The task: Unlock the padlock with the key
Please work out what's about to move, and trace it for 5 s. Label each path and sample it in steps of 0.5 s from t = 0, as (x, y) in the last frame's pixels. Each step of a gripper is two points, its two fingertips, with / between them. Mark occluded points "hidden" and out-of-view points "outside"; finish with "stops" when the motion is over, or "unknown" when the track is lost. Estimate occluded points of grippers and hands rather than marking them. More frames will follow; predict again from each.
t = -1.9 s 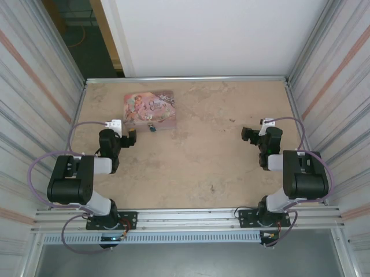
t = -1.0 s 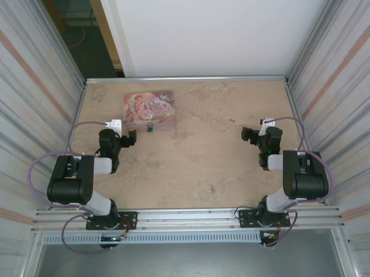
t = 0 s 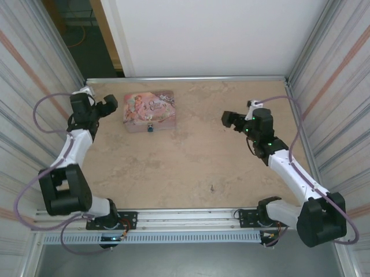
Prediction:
pink princess box: (150, 111) (150, 111) (153, 111) (172, 119) (188, 126) stops
small blue padlock: (150, 128) (151, 128) (153, 128) (168, 136) (182, 144) stops
robot's left gripper: (95, 107)/(113, 99) (113, 104)/(125, 95) (129, 103)/(135, 99) (150, 104)/(156, 103) (169, 109)/(176, 108) (155, 99)/(165, 98) (142, 121)/(155, 121) (150, 152)/(162, 151) stops
robot's right gripper: (226, 113)/(244, 116) (204, 124)/(222, 125) (206, 128)/(225, 128) (209, 128)/(228, 129) (214, 134)/(233, 135) (220, 140)/(239, 142) (217, 160)/(232, 162) (210, 182)/(219, 183) (211, 189)/(217, 189) (212, 190)/(216, 190) (210, 187)/(210, 187)

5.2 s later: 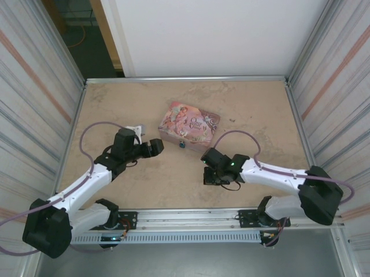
small metal key: hidden (196, 147) (189, 130) (187, 127) (187, 125) (188, 124) (188, 124) (187, 124) (188, 124) (196, 125) (206, 127)
robot's left gripper: (149, 146)/(163, 144) (164, 124)/(173, 124) (181, 122)/(187, 124) (185, 123)/(187, 123) (186, 121)/(186, 122) (186, 121)/(187, 121) (187, 121)/(187, 121) (187, 121)/(187, 121) (186, 119)/(188, 121) (165, 116)/(177, 123) (153, 137)/(166, 136)
robot's right gripper: (208, 179)/(208, 179) (199, 145)/(199, 145) (188, 127)/(188, 127) (188, 127)/(188, 127) (194, 123)/(196, 123) (193, 126)/(196, 124) (187, 127)/(189, 126) (187, 126)/(188, 125) (187, 126)/(187, 126) (199, 123)/(199, 123) (208, 127)/(208, 127)

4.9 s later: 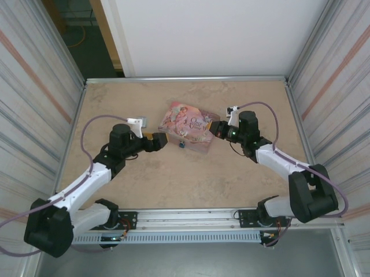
small metal key: (206, 126) (205, 129) (204, 130) (204, 130) (203, 129) (200, 125) (198, 125) (197, 126) (197, 126) (196, 126) (200, 128)
robot's left gripper: (154, 135)/(168, 136) (161, 140)/(171, 138) (169, 133)/(177, 133) (173, 134)/(181, 136) (177, 139)/(185, 142) (179, 141)/(187, 143) (180, 142)/(187, 145) (180, 140)/(187, 143) (181, 140)/(187, 142) (183, 141)/(187, 142) (184, 142)/(187, 143)
robot's right gripper: (208, 125)/(208, 125) (206, 130)/(206, 130) (205, 131)/(205, 131) (205, 131)/(205, 131) (205, 131)/(205, 131) (202, 126)/(202, 126) (198, 127)/(198, 127) (197, 127)/(197, 127) (197, 126)/(197, 126) (196, 127)/(196, 127) (200, 127)/(200, 127)

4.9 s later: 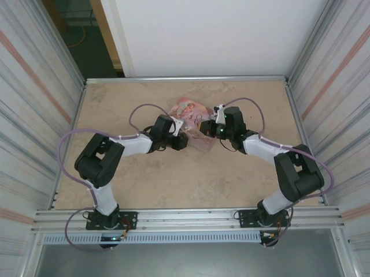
small metal key: (198, 126) (205, 137) (201, 152) (199, 150) (197, 148) (197, 147) (197, 146) (196, 146) (195, 145) stops
robot's right gripper: (199, 126)/(199, 126) (206, 136)/(206, 136) (201, 155)/(201, 155) (197, 155)/(197, 155) (197, 152)/(197, 152) (199, 148)/(199, 148) (197, 149)/(197, 149) (196, 147)/(196, 147) stops

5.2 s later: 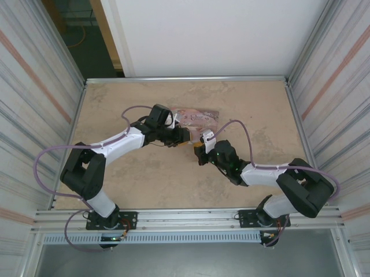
small metal key: (193, 143) (191, 142) (190, 140) (189, 138) (192, 142) (196, 145) (199, 148) (200, 150) (199, 150) (198, 150) (194, 152)
robot's left gripper: (189, 142)/(192, 140) (188, 141)/(191, 140) (187, 141)/(190, 139) (186, 139)/(190, 138) (189, 142)/(192, 141) (193, 147)/(196, 146) (193, 149)/(198, 147) (188, 149)/(194, 146) (176, 144)/(181, 141) (172, 146)/(176, 141) (176, 149)/(180, 144)
robot's right gripper: (194, 144)/(194, 144) (192, 144)/(192, 144) (190, 141)/(190, 141) (189, 140)/(189, 139) (192, 143)/(192, 143) (197, 148)/(197, 148) (199, 151)/(200, 151) (200, 152)/(200, 152) (199, 151)/(200, 151) (198, 152)/(198, 152) (195, 152)/(195, 152)

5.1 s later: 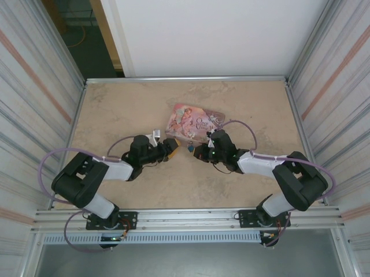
robot's left gripper: (177, 150)/(181, 145) (184, 153)/(187, 148) (187, 152)/(189, 148) (189, 151)/(191, 147) (190, 148)/(191, 147) (188, 149)/(188, 148) stops
robot's right gripper: (193, 152)/(194, 152) (192, 152)/(192, 152) (192, 152)/(192, 152) (191, 151)/(192, 151) (192, 152)/(192, 152) (196, 145)/(201, 147) (197, 152)/(206, 147) (196, 164)/(202, 152) (191, 156)/(194, 149) (189, 153)/(190, 150) (188, 150)/(189, 150)

